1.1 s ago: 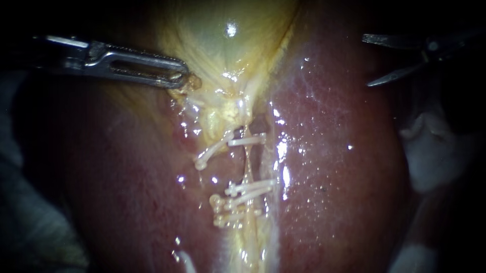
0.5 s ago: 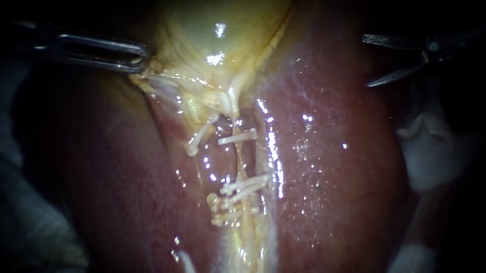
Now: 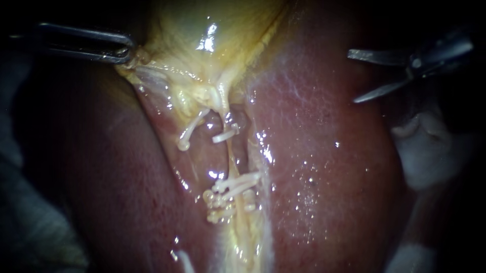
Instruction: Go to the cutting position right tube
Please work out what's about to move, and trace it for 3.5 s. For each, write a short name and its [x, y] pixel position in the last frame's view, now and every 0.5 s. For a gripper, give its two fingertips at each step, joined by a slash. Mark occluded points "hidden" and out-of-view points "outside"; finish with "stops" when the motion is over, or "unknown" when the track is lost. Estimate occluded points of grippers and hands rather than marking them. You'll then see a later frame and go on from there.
right gripper: [349, 54]/[354, 101] [292, 103]/[293, 146] [255, 124]/[256, 160] [240, 138]/[237, 173] [225, 150]/[221, 183] [205, 155]/[209, 188] [196, 159]/[203, 193] [188, 162]/[197, 197]

